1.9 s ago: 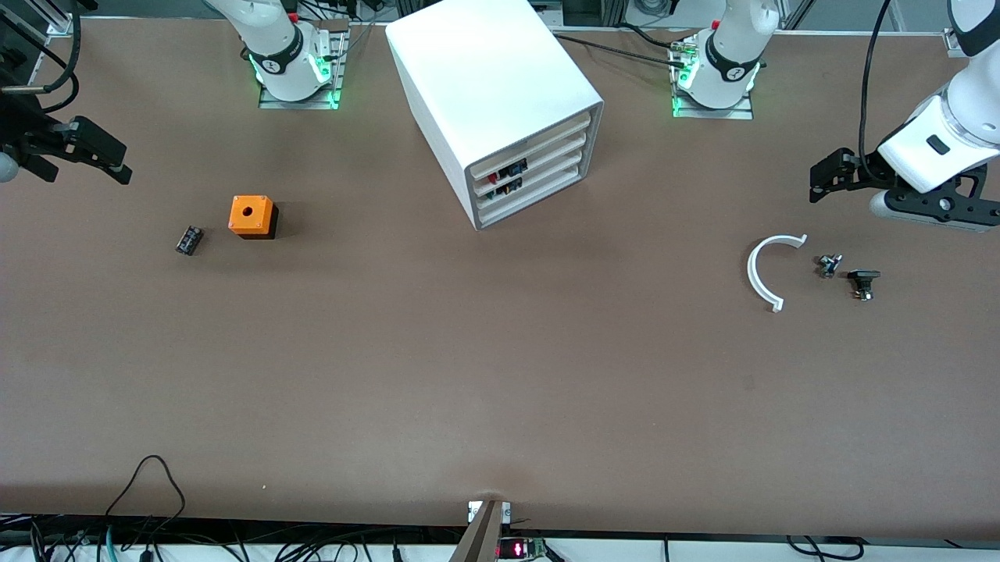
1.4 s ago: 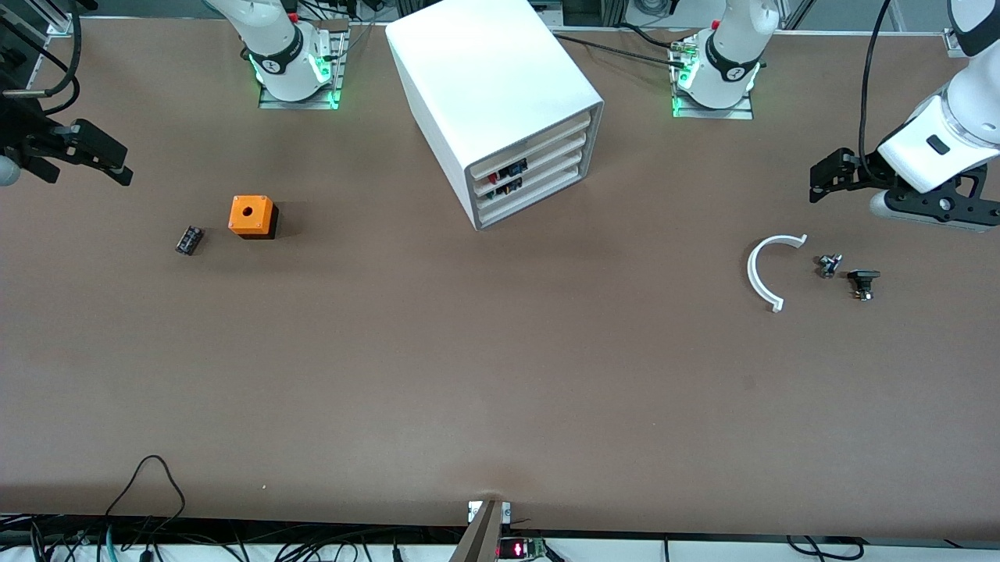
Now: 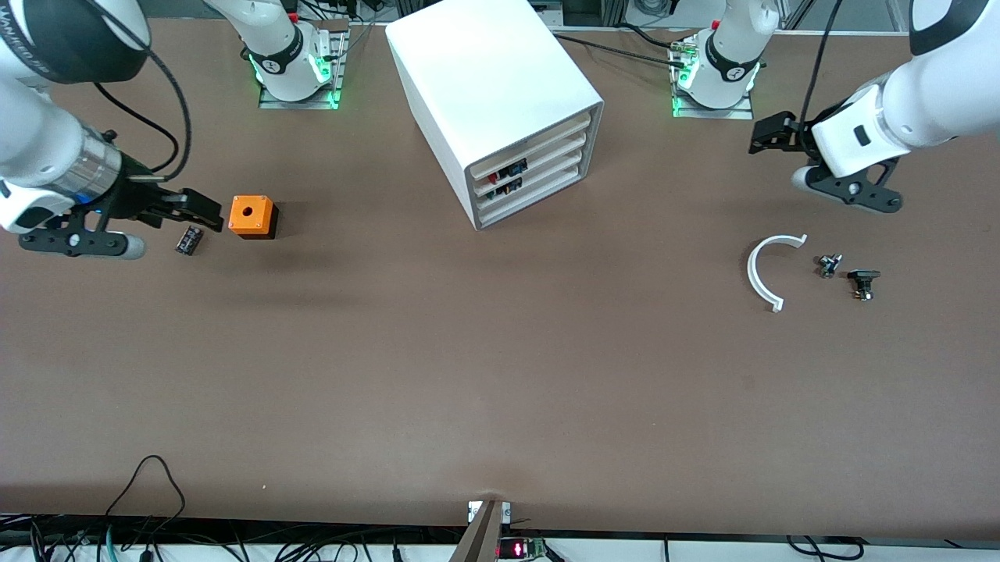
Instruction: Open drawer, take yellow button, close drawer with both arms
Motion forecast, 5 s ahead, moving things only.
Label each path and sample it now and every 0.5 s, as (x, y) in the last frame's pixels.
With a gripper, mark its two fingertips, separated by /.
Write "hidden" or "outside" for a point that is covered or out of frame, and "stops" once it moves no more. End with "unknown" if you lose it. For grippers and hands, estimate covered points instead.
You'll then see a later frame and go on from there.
white drawer: (509, 92) (509, 92) (509, 92) (509, 92) (509, 92) (509, 92) (509, 92) (518, 108) (535, 141) (552, 173) (558, 186)
robot's left gripper: (750, 148)/(802, 165) (691, 143)/(727, 169) (637, 171)/(654, 201) (593, 163)/(600, 193) (562, 149)/(567, 169) (553, 140)/(557, 159) (542, 134)/(546, 150) (541, 138)/(542, 143) (555, 159)/(556, 164) (592, 210)/(592, 215) (597, 222)/(598, 228)
robot's right gripper: (162, 222)/(218, 226) (191, 219)/(248, 223) (260, 211)/(313, 224) (272, 210)/(321, 228) (315, 217)/(363, 237) (329, 210)/(375, 234) (351, 206)/(395, 233) (378, 206)/(420, 235) (413, 216)/(452, 250) (466, 238)/(501, 272) (525, 220)/(557, 254)

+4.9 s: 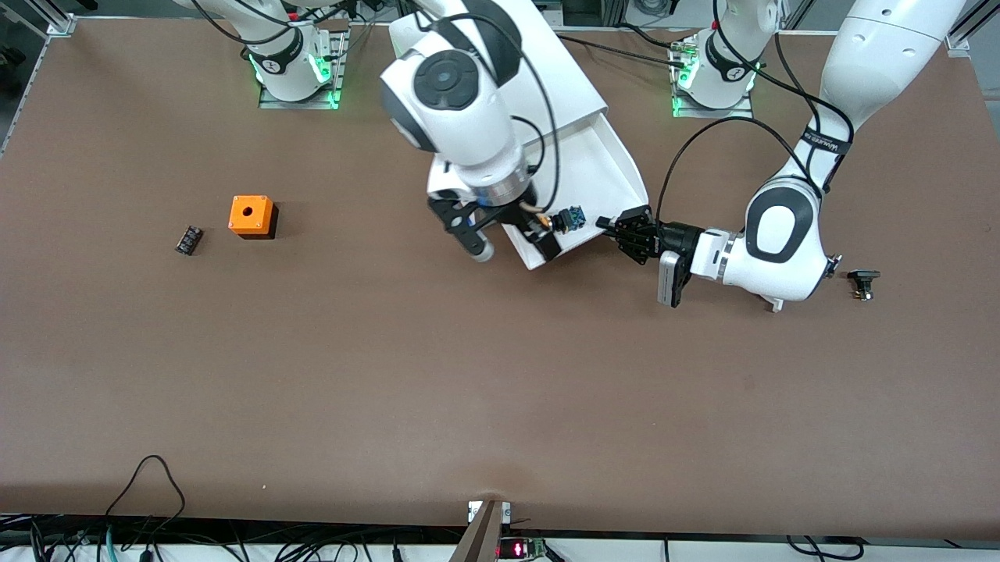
white drawer: (558, 186) (558, 186) (558, 186) (558, 186) (557, 186) (556, 186) (556, 186) (556, 186) (556, 186) (555, 184) (547, 168)
yellow button with black body: (561, 220) (561, 220) (561, 220) (561, 220) (535, 229) (475, 260) (403, 300) (323, 340) (275, 355) (241, 360) (228, 356)
robot's left gripper: (596, 222)/(597, 227) (605, 218)/(607, 242) (621, 204)/(626, 234) (639, 200)/(655, 225) (666, 214)/(696, 234) (727, 240)/(775, 261) (733, 263)/(785, 274) (662, 286)/(712, 278) (601, 280)/(646, 264) (580, 255)/(624, 240) (568, 239)/(611, 223)
robot's right gripper: (515, 224)/(547, 258) (548, 205)/(578, 239) (558, 198)/(586, 231) (565, 210)/(578, 227) (543, 215)/(557, 231) (505, 241)/(519, 259) (422, 270)/(443, 281) (315, 321)/(339, 324) (271, 335)/(294, 335) (234, 343)/(256, 342) (219, 348)/(240, 346)

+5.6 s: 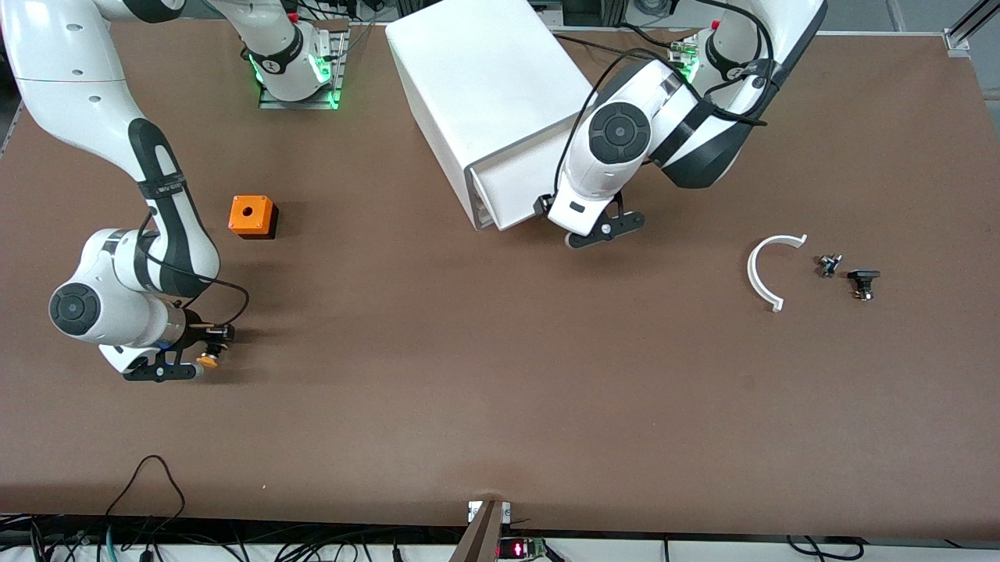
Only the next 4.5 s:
white drawer: (537, 150) (528, 131) (519, 112) (515, 103) (510, 94) stops
robot's left gripper: (549, 211)/(592, 197) (537, 188)/(581, 175) (528, 176)/(572, 163) (524, 167)/(568, 154) (521, 161)/(565, 149) (521, 161)/(565, 149) (570, 185)/(619, 178) (661, 213)/(718, 219) (795, 222)/(857, 237) (817, 200)/(882, 215)
robot's right gripper: (207, 337)/(227, 336) (177, 332)/(221, 331) (135, 301)/(187, 299) (106, 253)/(164, 252) (97, 204)/(160, 206) (69, 173)/(134, 174) (45, 146)/(113, 145) (49, 151)/(116, 149) (40, 162)/(109, 159) (39, 172)/(108, 170)

